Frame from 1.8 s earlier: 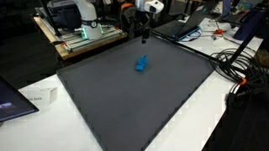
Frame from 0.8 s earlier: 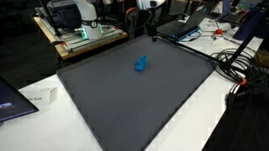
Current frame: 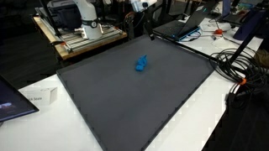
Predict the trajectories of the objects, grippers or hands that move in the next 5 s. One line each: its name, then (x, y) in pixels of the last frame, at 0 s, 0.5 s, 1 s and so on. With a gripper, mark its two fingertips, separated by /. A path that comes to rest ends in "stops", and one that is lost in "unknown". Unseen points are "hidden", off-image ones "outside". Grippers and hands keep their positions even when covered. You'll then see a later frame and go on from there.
gripper: (153, 40)/(151, 36) (153, 41)/(152, 39) (146, 47)/(146, 44) (144, 49)/(145, 47) (145, 48)/(146, 46) (145, 48)/(146, 46) (145, 50)/(146, 48) (144, 51)/(144, 48) (140, 55)/(139, 51) (140, 57)/(138, 53) (145, 56)/(141, 53)

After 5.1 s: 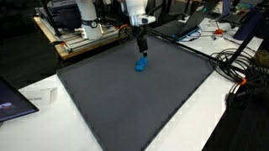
gripper: (146, 56)/(142, 52) (152, 53)/(147, 49) (156, 49)/(150, 45) (156, 50)/(150, 45) (155, 50)/(149, 45) (154, 47)/(149, 40) (152, 46)/(149, 39) (150, 48)/(148, 40) (150, 50)/(149, 42) (152, 52)/(151, 45) (151, 53)/(151, 46)

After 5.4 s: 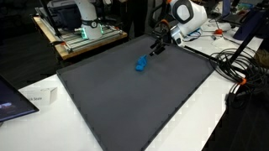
gripper: (150, 55)/(151, 48) (149, 57)/(149, 51) (147, 60)/(148, 54) (143, 62)/(148, 56) (144, 66)/(152, 58) (142, 68)/(153, 61) (142, 68)/(153, 61) (139, 67)/(151, 60) (139, 67)/(151, 60) (139, 66)/(151, 60) (136, 65)/(149, 60)

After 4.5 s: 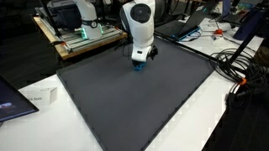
gripper: (139, 66)/(151, 60) (136, 65)/(149, 59) (133, 66)/(147, 62) (130, 67)/(144, 66) (128, 68)/(142, 69) (124, 68)/(138, 71) (126, 63)/(139, 68) (122, 58)/(135, 64) (121, 53)/(133, 60) (128, 49)/(141, 55) (133, 45)/(146, 51)

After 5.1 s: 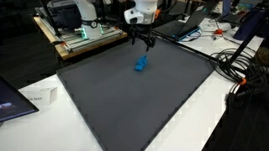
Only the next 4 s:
gripper: (134, 45)/(147, 51) (135, 44)/(148, 49) (136, 42)/(148, 49) (140, 38)/(152, 45) (143, 36)/(156, 41) (143, 36)/(157, 38) (141, 32)/(155, 31) (134, 25)/(146, 25) (134, 18)/(145, 17)

